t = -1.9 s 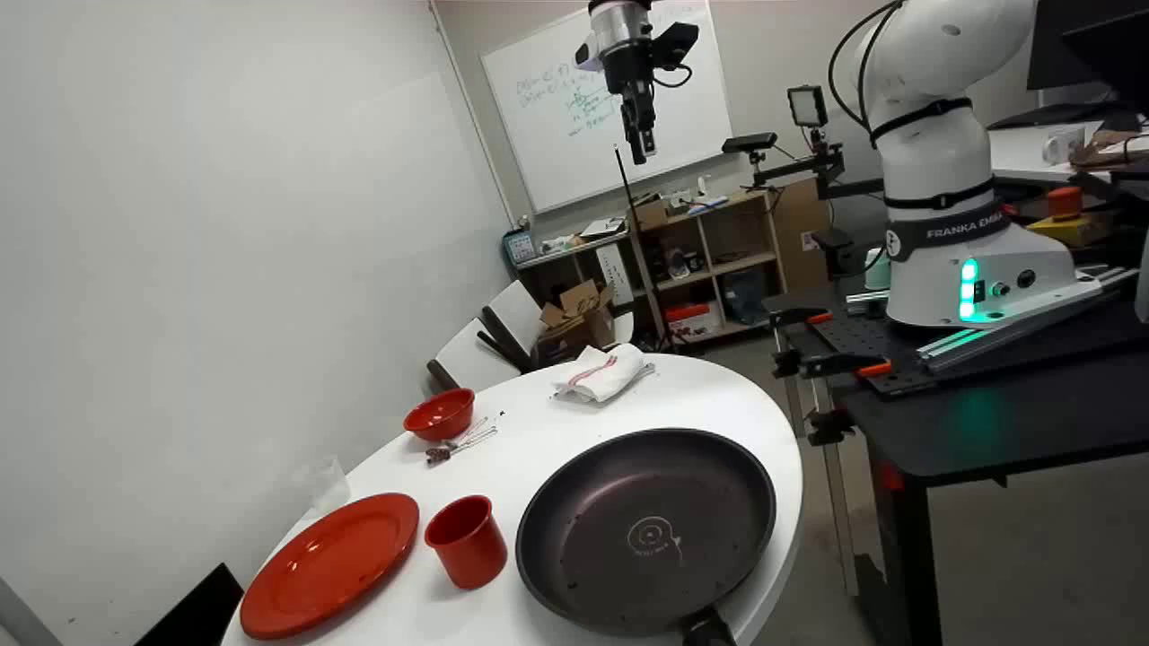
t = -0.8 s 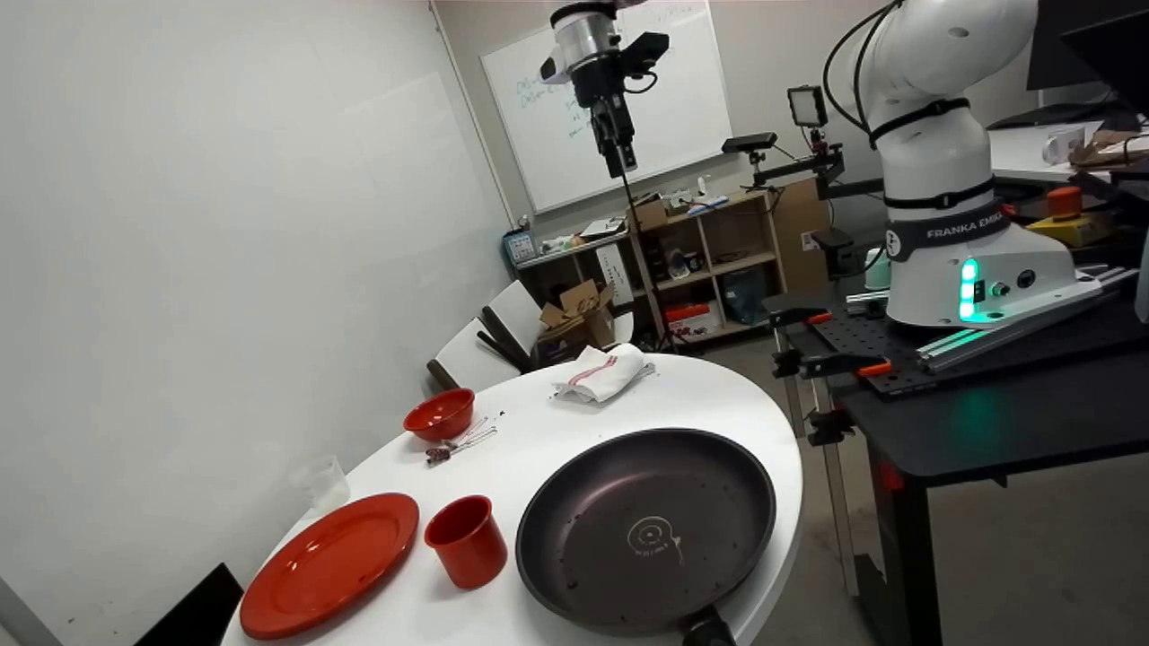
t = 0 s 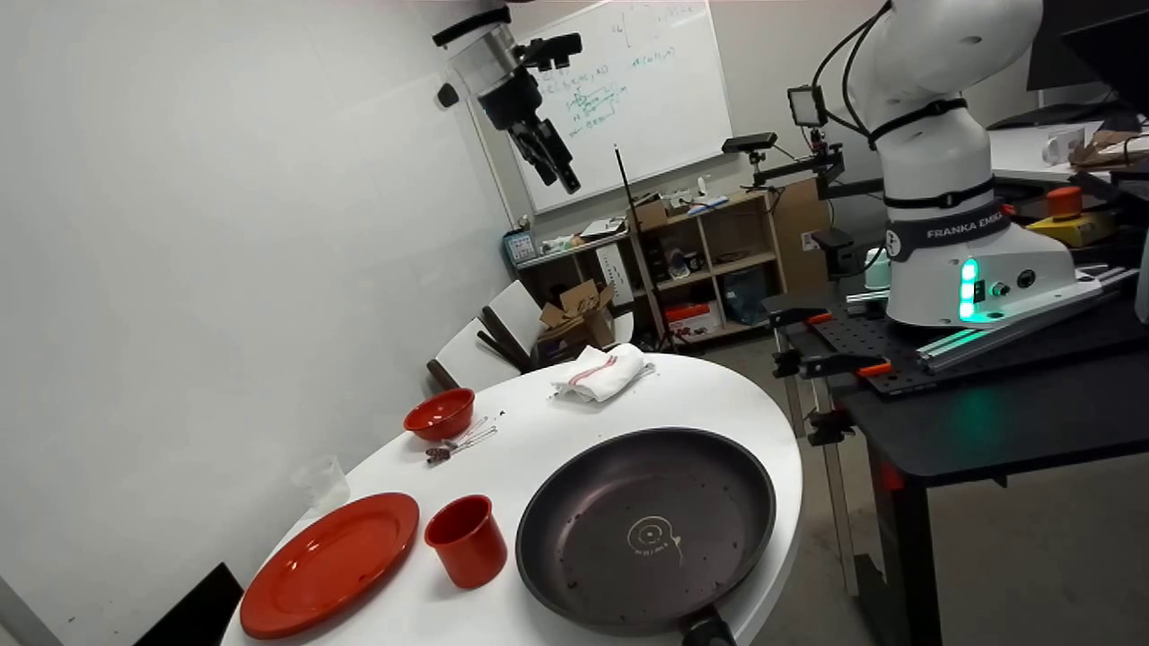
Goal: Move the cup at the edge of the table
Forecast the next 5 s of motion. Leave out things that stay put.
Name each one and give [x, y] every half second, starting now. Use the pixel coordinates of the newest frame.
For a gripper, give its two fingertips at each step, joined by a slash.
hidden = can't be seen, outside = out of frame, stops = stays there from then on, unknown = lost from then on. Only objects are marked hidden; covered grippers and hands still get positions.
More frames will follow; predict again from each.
gripper: [550, 183]/[572, 192] [491, 209]/[519, 220] [436, 257]/[469, 261] [429, 323]/[467, 318] [432, 345]/[472, 338] [430, 350]/[471, 343] [416, 398]/[461, 389] [403, 439]/[454, 426] [417, 470]/[469, 452] [438, 481]/[488, 462] [447, 485]/[494, 466]

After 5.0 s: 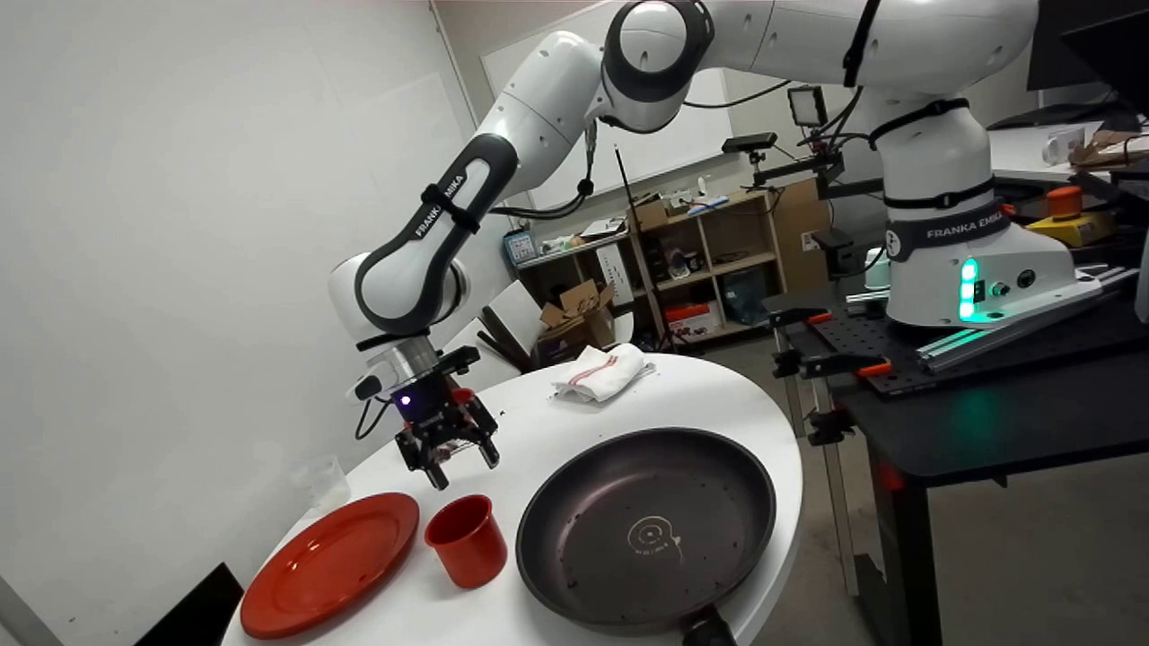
red cup with handle: [467, 540] [467, 540] [467, 540] [466, 541] [462, 544] [456, 549] [450, 555] [446, 553] [428, 529] [428, 504] [431, 479]
gripper: [447, 485]/[494, 466] [441, 494]/[489, 474] [444, 510]/[492, 489] [448, 520]/[495, 499] [451, 523]/[493, 504] [459, 528]/[488, 515] [470, 528]/[478, 524] [468, 525]/[476, 521] [451, 505]/[458, 503] [443, 475]/[449, 473] [456, 457]/[461, 456]

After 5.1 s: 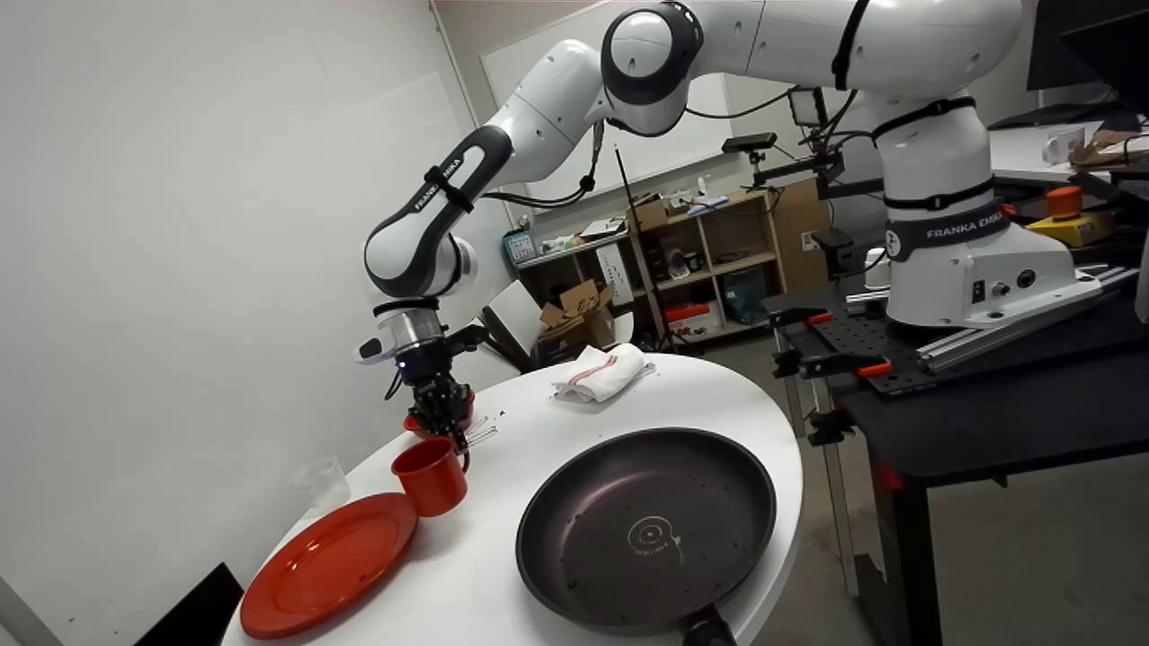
red cup with handle: [431, 476] [450, 462] [474, 449] [499, 434] [520, 420] [542, 410] [568, 403] [582, 397] [582, 396] [586, 394] [603, 388]
gripper: [458, 456]/[463, 454] [477, 445]/[481, 443] [502, 434]/[506, 433] [525, 421]/[528, 420] [547, 408]/[550, 407] [569, 400]/[571, 399] [594, 392]/[596, 392] [608, 387]/[610, 386] [608, 386]/[610, 386] [611, 385]/[613, 385] [621, 374]/[623, 374]

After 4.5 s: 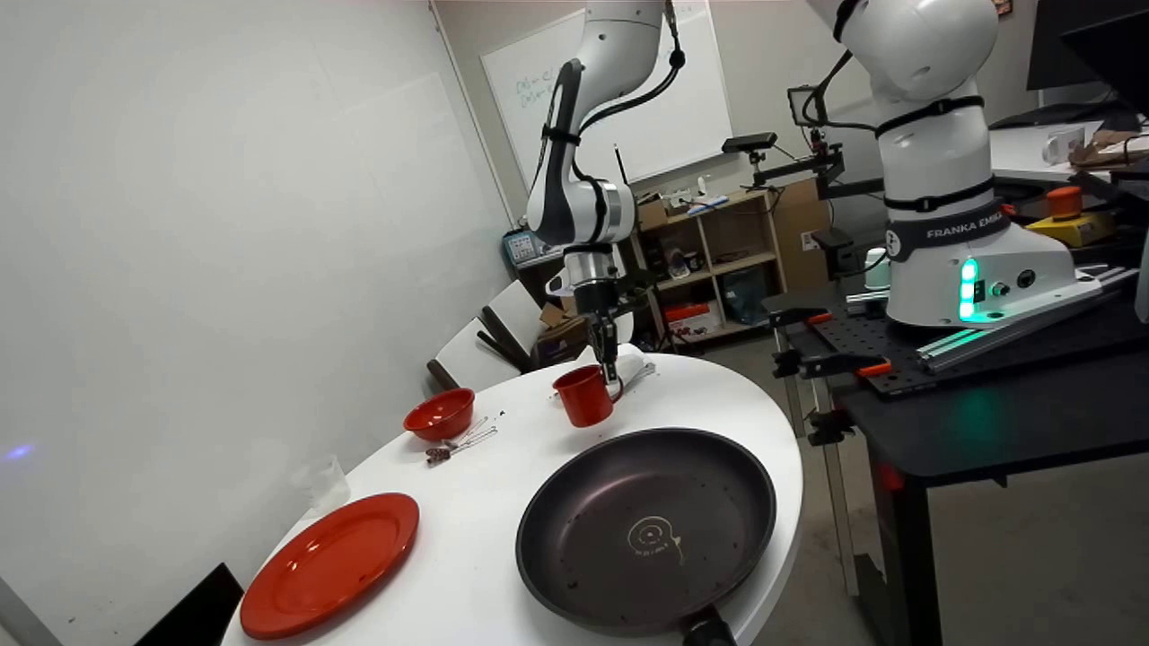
red cup with handle: [585, 395] [602, 389] [618, 383] [632, 379] [645, 376] [657, 372] [668, 363] [679, 355] stops
gripper: [611, 385]/[613, 385] [620, 375]/[622, 375] [639, 372]/[640, 372] [659, 373]/[660, 374] [671, 372]/[672, 372] [682, 367]/[683, 368] [693, 361]/[694, 362] [702, 352]/[701, 353] stops

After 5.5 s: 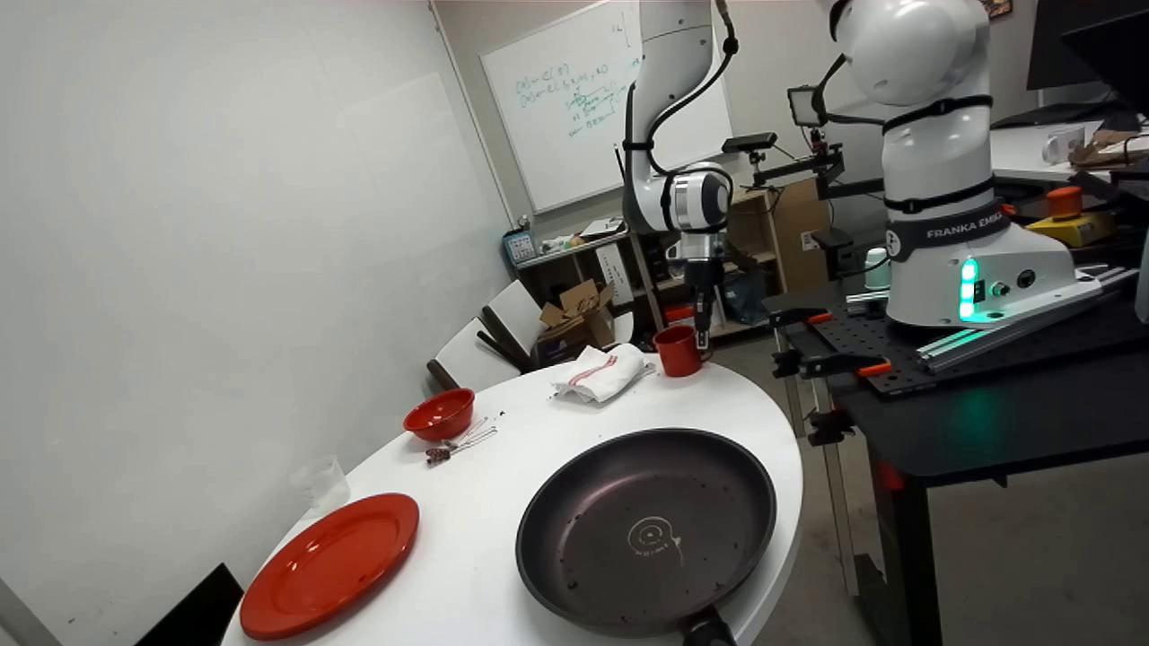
gripper: [703, 348]/[702, 349] [703, 347]/[701, 350] [704, 340]/[701, 346] [705, 337]/[702, 344] [710, 327]/[708, 336] [716, 312]/[714, 322] [716, 293]/[716, 307] [702, 291]/[703, 306] [692, 292]/[693, 309] [677, 299]/[684, 318] [667, 311]/[680, 331]

